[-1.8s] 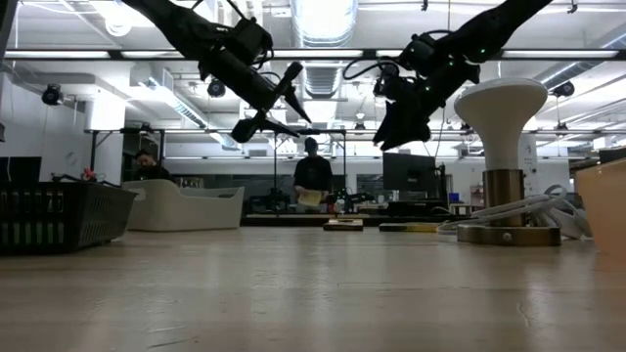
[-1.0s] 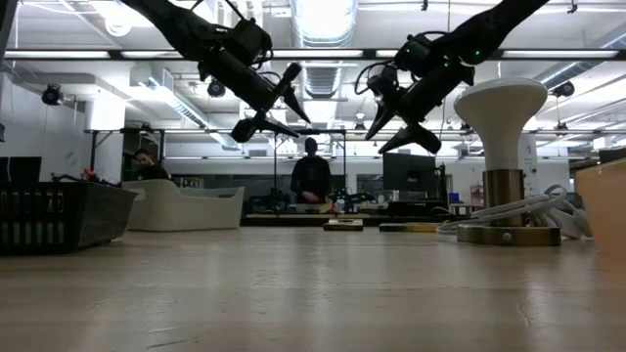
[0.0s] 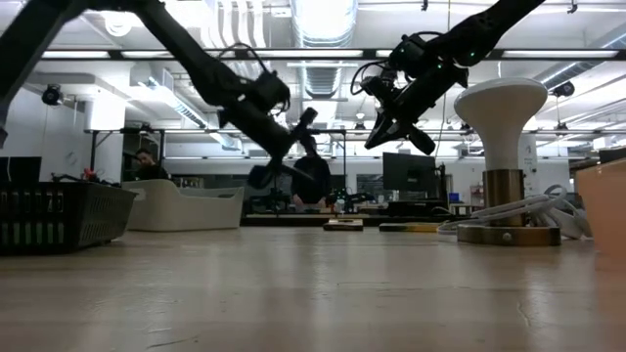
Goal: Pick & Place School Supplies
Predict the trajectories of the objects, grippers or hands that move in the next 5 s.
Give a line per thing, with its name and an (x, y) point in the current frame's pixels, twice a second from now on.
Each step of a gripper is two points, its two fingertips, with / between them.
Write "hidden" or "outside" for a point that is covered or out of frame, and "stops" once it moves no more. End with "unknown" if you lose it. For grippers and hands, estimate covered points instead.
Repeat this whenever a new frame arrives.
robot's left gripper: (314, 179)/(325, 165) (316, 189)/(327, 176) (312, 206)/(324, 194) stops
robot's right gripper: (365, 147)/(365, 147) (362, 191)/(362, 192) (352, 190)/(352, 190) (361, 197)/(361, 197) (342, 183)/(342, 183) (359, 203)/(360, 203) (368, 208)/(368, 208) (361, 207)/(361, 208) (358, 208)/(358, 208) (356, 204)/(356, 204) (350, 199)/(350, 199)

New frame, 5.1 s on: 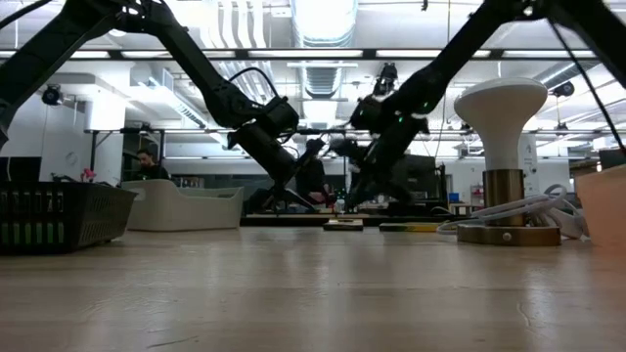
robot's left gripper: (314, 207)/(326, 194) (314, 205)/(326, 192) (313, 202)/(325, 190) (313, 197)/(324, 184) (313, 187)/(324, 174) (313, 182)/(324, 169) (305, 198)/(321, 186) (296, 206)/(315, 196) stops
robot's right gripper: (345, 208)/(345, 208) (345, 226)/(345, 226) (349, 230)/(349, 230) (346, 230)/(346, 230) (316, 190)/(316, 190) (342, 176)/(342, 176) (356, 196)/(356, 196) (363, 222)/(363, 222) (353, 215)/(353, 215) (353, 216)/(353, 216) (357, 222)/(357, 222)

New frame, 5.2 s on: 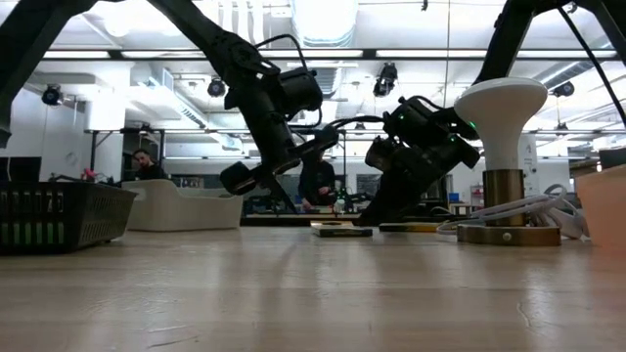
robot's left gripper: (294, 211)/(315, 201) (290, 198)/(311, 187) (290, 198)/(311, 188) (293, 210)/(314, 199) (297, 223)/(317, 209) (303, 228)/(321, 214) (306, 226)/(323, 212) (306, 228)/(323, 214) (304, 229)/(322, 215) (314, 225)/(330, 210) (317, 234)/(334, 219)

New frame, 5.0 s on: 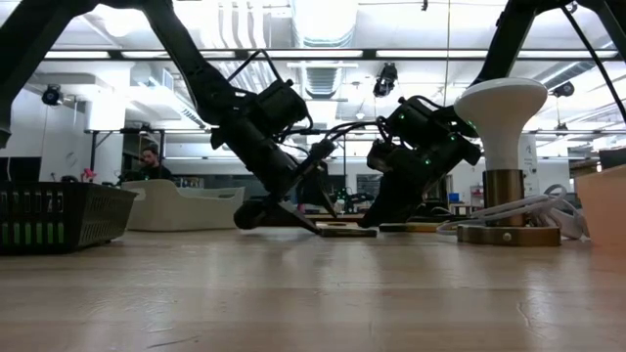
yellow crayon box: (345, 230) (349, 230) (349, 230) (349, 228) (349, 226) (349, 226) (349, 225) (349, 225) (349, 223) (349, 216) (335, 188)
robot's left gripper: (317, 234)/(334, 219) (317, 230)/(334, 214) (313, 232)/(330, 216) (312, 232)/(330, 217) (312, 232)/(330, 217) (320, 226)/(336, 210) (330, 224)/(345, 208) (335, 219)/(340, 214) (334, 221)/(338, 216) (335, 220)/(338, 216) (338, 180)/(341, 176)
robot's right gripper: (362, 230)/(362, 230) (367, 236)/(367, 236) (368, 238)/(368, 238) (368, 237)/(368, 237) (367, 232)/(367, 232) (367, 232)/(367, 232) (367, 232)/(367, 232) (367, 232)/(367, 232) (365, 225)/(365, 225) (363, 181)/(363, 181) (377, 142)/(377, 142)

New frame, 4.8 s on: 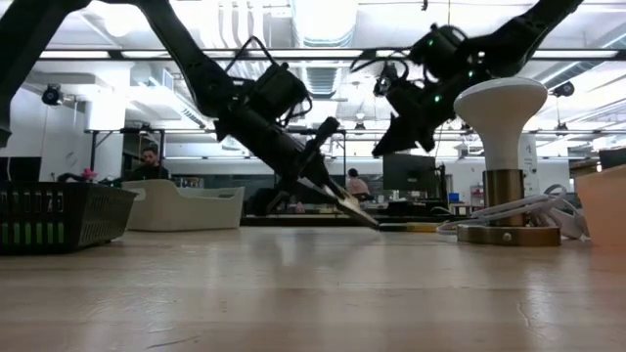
yellow crayon box: (349, 207) (315, 159) (281, 110) (302, 73) (306, 40) (307, 25) (309, 29) (310, 32) (310, 36) (309, 39) (309, 41)
robot's left gripper: (337, 201)/(341, 197) (325, 142)/(327, 138) (271, 109)/(274, 106) (290, 72)/(292, 67) (290, 41)/(290, 35) (292, 29)/(293, 24) (295, 33)/(296, 28) (296, 37)/(297, 32) (296, 36)/(297, 31) (293, 42)/(295, 37) (294, 42)/(296, 38)
robot's right gripper: (372, 155)/(372, 155) (382, 136)/(382, 136) (382, 138)/(382, 138) (378, 129)/(378, 129) (375, 15)/(375, 15) outside outside outside stops

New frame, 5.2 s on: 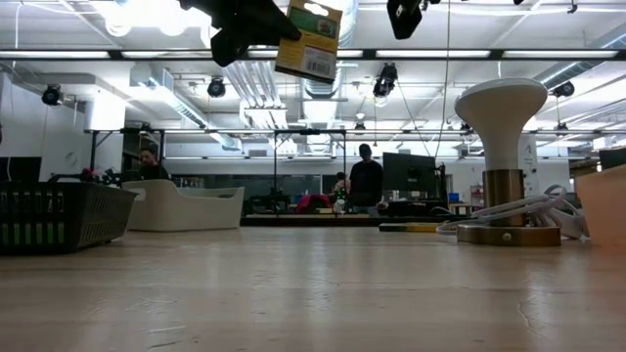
yellow crayon box: (309, 41) (309, 41) (312, 35) (318, 17) (318, 12) (321, 8) (325, 3) (330, 0) stops
robot's left gripper: (295, 42)/(296, 38) (295, 42)/(296, 37) (297, 38)/(298, 33) (305, 13)/(306, 8) (300, 20)/(301, 14) (305, 11)/(306, 5) (309, 1)/outside outside stops
robot's right gripper: outside outside outside outside outside/(354, 9) outside/(350, 4) outside outside outside outside outside

